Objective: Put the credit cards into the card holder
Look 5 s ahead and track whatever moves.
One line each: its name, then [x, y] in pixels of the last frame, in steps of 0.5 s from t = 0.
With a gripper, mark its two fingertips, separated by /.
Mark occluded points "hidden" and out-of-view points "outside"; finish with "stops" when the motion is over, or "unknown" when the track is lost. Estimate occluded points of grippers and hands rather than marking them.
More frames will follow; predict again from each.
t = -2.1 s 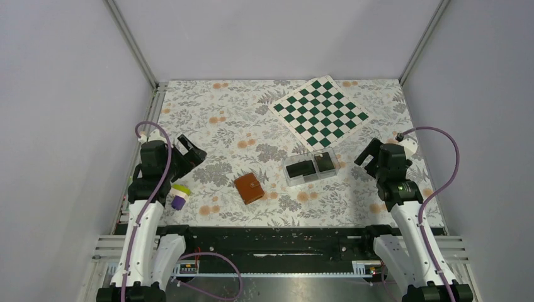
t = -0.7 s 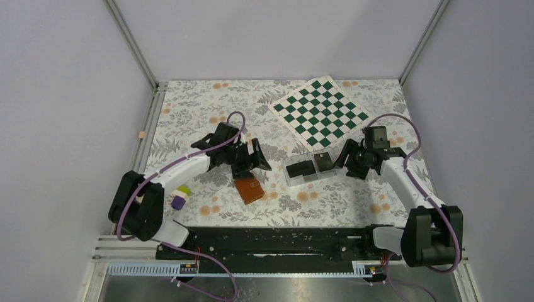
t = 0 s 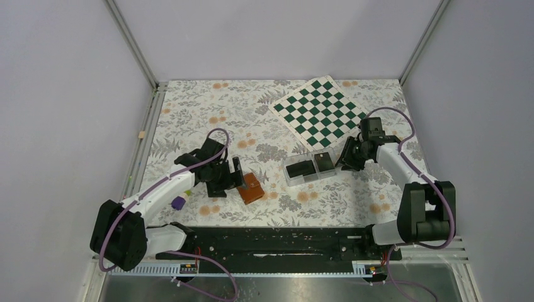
brown leather card holder: [249, 189] [249, 189] [249, 189] [249, 189] [250, 188] [254, 187] [260, 195] [269, 200] stops
clear plastic box with black cards: [310, 167] [308, 166] [296, 164] [289, 163] [289, 163] [289, 163] [288, 162] [285, 160] [279, 157] stops
robot's left gripper: [227, 195]/[247, 188] [224, 198]/[244, 191] [225, 201]/[245, 193] [228, 204]/[247, 195] [240, 195]/[250, 188] [243, 192]/[243, 192] [250, 201]/[250, 200] [257, 204]/[263, 203] [256, 203]/[267, 199] [263, 206]/[272, 202] [264, 207]/[273, 201]
robot's right gripper: [336, 165]/[341, 168] [336, 166]/[337, 166] [323, 164]/[323, 164] [313, 163]/[320, 166] [311, 174]/[324, 179] [309, 177]/[324, 183] [305, 182]/[321, 187] [290, 195]/[302, 203] [277, 196]/[286, 203] [278, 197]/[285, 203] [281, 198]/[281, 198]

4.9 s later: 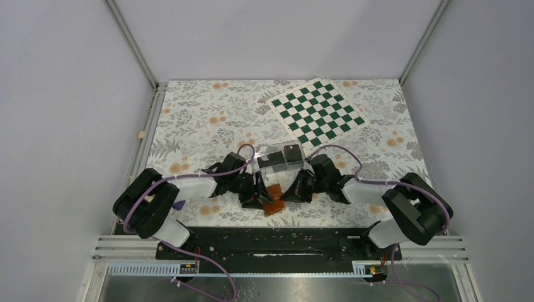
brown leather card holder: [271, 200] [275, 193] [275, 175] [275, 164] [273, 168] [271, 172] [269, 177] [268, 179] [272, 177] [273, 180] [274, 181]
robot's left gripper: [264, 207]/[273, 202] [259, 199]/[273, 192] [273, 179]/[280, 173] [275, 174]/[276, 173] [270, 172]/[271, 172] [269, 187]/[270, 187] [268, 190]/[270, 190] [268, 191]/[270, 191] [272, 187]/[274, 187] [273, 191]/[275, 191] [274, 192]/[275, 192]
robot's right gripper: [281, 198]/[281, 198] [284, 192]/[284, 192] [286, 170]/[286, 170] [286, 165]/[286, 165] [288, 155]/[302, 163] [279, 172]/[300, 174] [271, 180]/[290, 180] [274, 182]/[283, 182] [301, 188]/[310, 187] [294, 183]/[312, 182] [285, 181]/[294, 181]

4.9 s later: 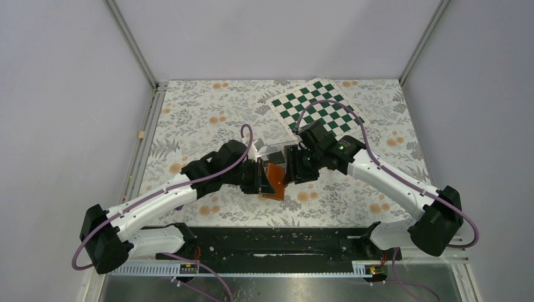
brown leather card holder: [274, 181] [273, 182] [273, 182] [272, 182] [272, 182] [279, 189] [283, 201] [278, 208] [277, 209] [282, 209] [282, 207]
robot's left gripper: [274, 192]/[275, 192] [273, 192]/[275, 192] [273, 192]/[275, 192] [273, 193]/[275, 193] [272, 192]/[276, 192] [246, 168]/[266, 173] [254, 169]/[265, 194] [281, 176]/[281, 204] [289, 186]/[286, 202] [283, 197]/[283, 198] [285, 192]/[285, 192]
robot's right gripper: [285, 182]/[294, 182] [284, 186]/[289, 186] [284, 186]/[288, 186] [285, 184]/[289, 184] [285, 187]/[285, 187] [287, 180]/[287, 180] [288, 192]/[288, 192] [289, 195]/[289, 195] [289, 196]/[289, 196] [288, 194]/[292, 187] [292, 198]/[298, 187]

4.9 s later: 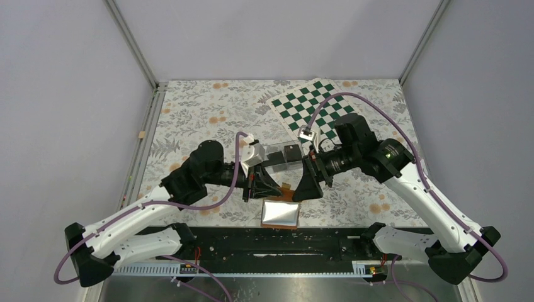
robot's left gripper: [284, 192]/[284, 193] [287, 183]/[288, 187] [259, 165]/[268, 183] [256, 185]/[266, 199] [258, 186]/[267, 199] [257, 184]/[266, 196] [260, 188]/[269, 200] [255, 185]/[265, 196] [259, 190]/[267, 202] [260, 192]/[269, 203] [254, 189]/[264, 199]
robot's right gripper: [293, 198]/[298, 185] [288, 190]/[288, 190] stops

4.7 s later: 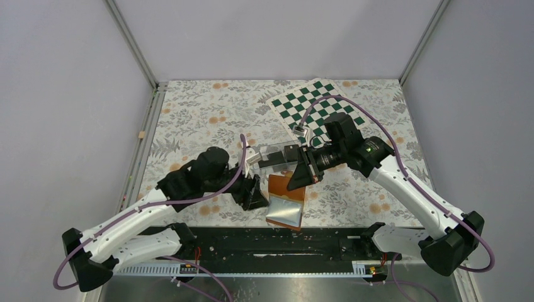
brown leather card holder: [285, 202] [285, 201] [285, 201] [285, 201] [284, 200] [282, 199] [280, 200] [279, 202] [277, 201] [279, 197] [284, 185]
robot's left gripper: [261, 192]/[269, 203] [252, 193]/[263, 203] [261, 192]/[270, 203] [256, 190]/[266, 201] [261, 191]/[270, 203] [271, 189]/[278, 199] [275, 183]/[278, 189] [275, 188]/[275, 188] [276, 184]/[277, 185] [271, 176]/[281, 187] [261, 176]/[273, 186]
robot's right gripper: [288, 187]/[288, 187] [288, 187]/[288, 187] [287, 186]/[287, 186] [287, 186]/[287, 186] [287, 187]/[287, 187] [284, 184]/[284, 184] [282, 184]/[282, 184] [283, 177]/[287, 176] [284, 187]/[289, 184] [283, 189]/[283, 189] [293, 176]/[293, 176]

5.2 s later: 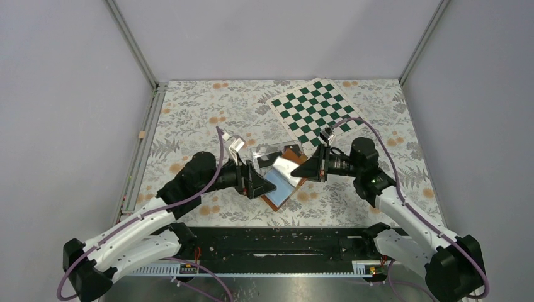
brown leather card holder: [285, 179] [285, 173] [293, 194] [303, 196] [306, 200] stops
robot's left gripper: [263, 177]/[276, 186] [262, 181]/[276, 189] [236, 160]/[256, 168] [247, 159]/[263, 166] [250, 165]/[267, 171] [256, 176]/[273, 179] [258, 185]/[276, 185] [259, 187]/[277, 186] [262, 174]/[282, 172] [244, 161]/[263, 156] [246, 167]/[257, 165]
robot's right gripper: [291, 173]/[291, 173] [291, 167]/[291, 167] [299, 188]/[299, 188] [309, 192]/[312, 195] [318, 187]/[333, 200] [315, 187]/[322, 189] [309, 200]/[309, 200] [316, 200]/[316, 200] [323, 202]/[323, 202] [325, 206]/[325, 206] [327, 206]/[327, 206]

